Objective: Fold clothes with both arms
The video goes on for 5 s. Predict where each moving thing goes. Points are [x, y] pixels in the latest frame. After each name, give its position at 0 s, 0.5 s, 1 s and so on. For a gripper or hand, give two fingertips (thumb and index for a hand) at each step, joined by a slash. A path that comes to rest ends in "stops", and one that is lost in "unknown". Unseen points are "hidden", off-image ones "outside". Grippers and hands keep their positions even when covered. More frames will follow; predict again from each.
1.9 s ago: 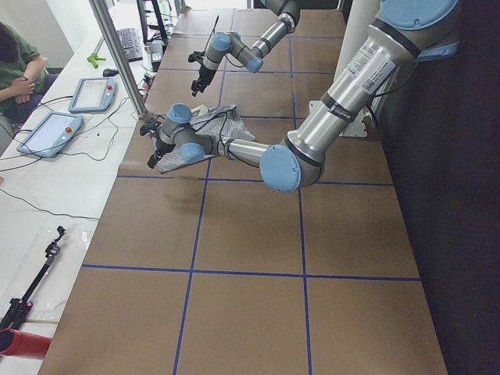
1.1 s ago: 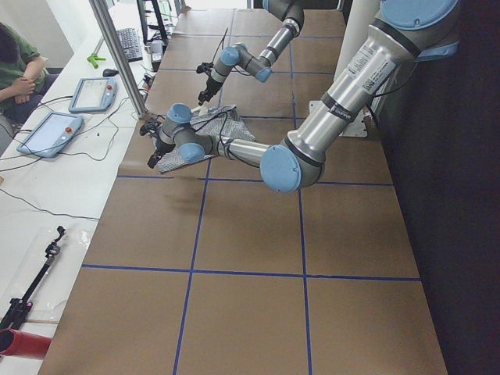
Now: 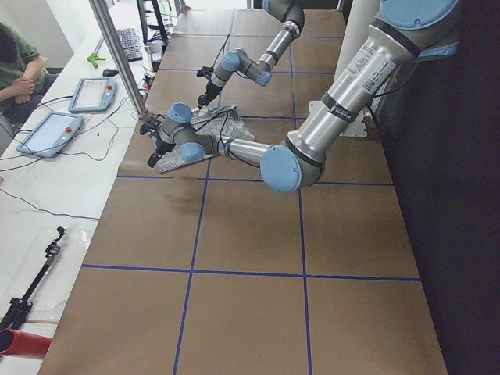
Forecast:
striped shirt: [207, 136] [209, 132] [211, 128] [214, 124] [217, 120] stops
hand on the left: [32, 83]/[34, 87] [32, 83]/[34, 87] [31, 83]/[34, 87] [33, 83]/[36, 87] [35, 82]/[38, 86] [21, 61]/[23, 58] [34, 70]/[38, 72] [25, 58]/[24, 55] stops
hand on the right: [26, 78]/[23, 83] [25, 78]/[22, 83] [25, 79]/[22, 83] [27, 79]/[24, 83] [29, 78]/[27, 83] [35, 52]/[32, 49] [41, 54]/[37, 50] [53, 66]/[55, 69] [56, 68]/[58, 73] stops
robot's left gripper: [152, 166]/[163, 154] [152, 165]/[163, 153] [153, 163]/[165, 151] [155, 161]/[166, 149] [158, 158]/[169, 145] [186, 148]/[195, 133] [231, 138]/[235, 121] [248, 138]/[248, 128] [254, 137]/[253, 128] [260, 140]/[259, 131] [261, 140]/[260, 132]
robot's right gripper: [200, 109]/[206, 107] [201, 110]/[204, 108] [208, 103]/[209, 103] [229, 95]/[230, 95] [233, 94]/[235, 92] [241, 84]/[245, 78] [247, 79]/[253, 74] stops

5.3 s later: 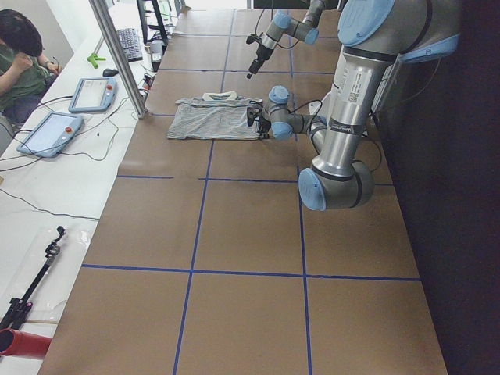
striped shirt: [216, 118] [216, 118] [216, 118] [216, 118] [216, 118] [216, 118] [216, 118] [216, 117] [219, 117] [235, 114] [245, 112]
robot's left gripper: [260, 139]/[260, 133] [260, 134]/[260, 134] [260, 133]/[260, 133] [260, 133]/[260, 132] [260, 132]/[260, 132] [260, 133]/[260, 132] [260, 133]/[260, 132] [260, 132]/[260, 132] [262, 126]/[262, 126] [275, 104]/[275, 103] [279, 100]/[279, 100]
robot's right gripper: [248, 79]/[254, 75] [249, 81]/[255, 76] [250, 89]/[257, 85] [250, 99]/[257, 95] [250, 103]/[258, 98] [252, 105]/[259, 100] [253, 106]/[258, 102] [255, 105]/[255, 104] [255, 101]/[255, 101] [267, 79]/[267, 79] [270, 75]/[270, 75]

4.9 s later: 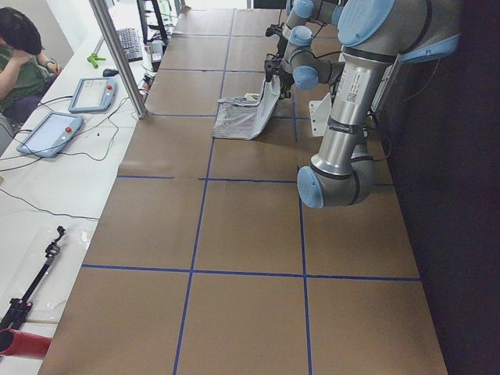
striped shirt: [246, 112] [243, 113] [240, 115] [238, 117] stops
robot's left gripper: [280, 99]/[280, 98] [262, 103]/[262, 103] [238, 109]/[238, 108] [223, 119]/[223, 119] [219, 126]/[219, 126] [216, 131]/[218, 124] [207, 136]/[214, 123] stops
robot's right gripper: [272, 74]/[272, 74] [255, 78]/[255, 77] [236, 87]/[236, 86] [225, 96]/[225, 96] [224, 99]/[224, 98] [221, 100]/[226, 96] [224, 101]/[232, 93] [232, 109]/[237, 99] [231, 112]/[235, 101] [216, 109]/[221, 97] [200, 96]/[205, 84]

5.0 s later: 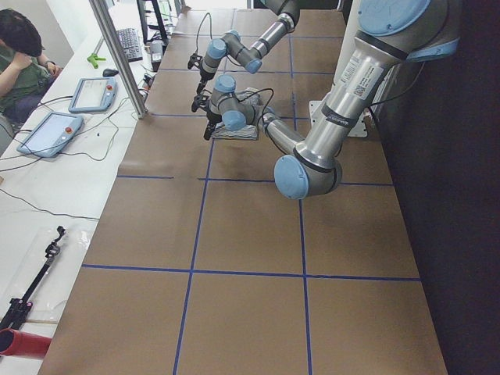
hand on the left: [25, 56]/[25, 52] [27, 71]/[27, 71] [28, 86]/[30, 89] [30, 96]/[33, 100] [34, 96]/[36, 101] [37, 97]/[40, 101] [38, 97]/[41, 102] [38, 97]/[41, 102] [38, 97]/[41, 102] [44, 83]/[47, 87] [50, 69]/[54, 73]
hand on the right: [58, 69]/[59, 74] [57, 70]/[58, 76] [57, 72]/[56, 78] [53, 69]/[51, 74] [45, 61]/[42, 62] [37, 54]/[33, 51] [34, 49]/[30, 45] [37, 49]/[32, 45] [39, 48]/[34, 45] [45, 55]/[42, 55] [52, 62]/[50, 66]
robot's left gripper: [207, 139]/[214, 126] [215, 137]/[221, 123] [222, 137]/[226, 124] [218, 141]/[222, 129] [204, 147]/[208, 136] [188, 147]/[196, 134] [185, 147]/[194, 135] [185, 147]/[194, 135] [185, 146]/[194, 133] [185, 145]/[194, 132] [189, 141]/[198, 128]
robot's right gripper: [200, 95]/[205, 84] [197, 90]/[203, 79] [198, 89]/[204, 79] [199, 89]/[204, 78] [199, 89]/[205, 79] [213, 93]/[218, 84] [237, 96]/[241, 86] [248, 101]/[251, 91] [253, 104]/[256, 93] [250, 102]/[253, 92] [238, 84]/[241, 75]

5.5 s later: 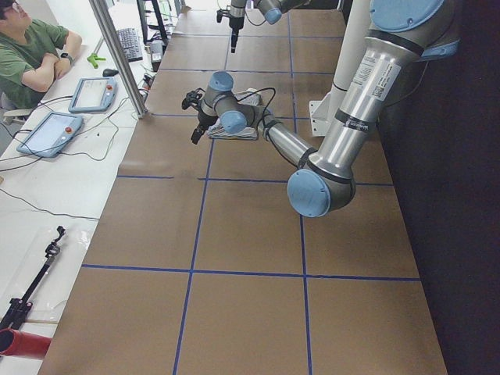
hand on the left: [55, 56]/[59, 59] [62, 55]/[66, 55] [69, 53]/[73, 52] [73, 54]/[77, 52] [76, 54]/[80, 52] [79, 55]/[83, 52] [82, 56]/[86, 52] [84, 56]/[88, 52] stops
hand on the right: [58, 69]/[57, 76] [66, 63]/[63, 68] [75, 58]/[69, 61] [77, 57]/[71, 60] [79, 56]/[73, 59] [82, 55]/[79, 58] [85, 53]/[85, 57] [88, 52]/[91, 56] stops
robot's left gripper: [195, 143]/[205, 130] [183, 162]/[198, 149] [183, 201]/[200, 184] [203, 254]/[212, 228] [215, 271]/[221, 243] [214, 272]/[220, 244] [211, 267]/[218, 240] [211, 267]/[219, 240] [212, 269]/[219, 241] [214, 271]/[221, 243] [215, 272]/[222, 244]
robot's right gripper: [233, 54]/[235, 46] [242, 23]/[239, 15] [254, 14]/[252, 7] [257, 15]/[257, 8] stops

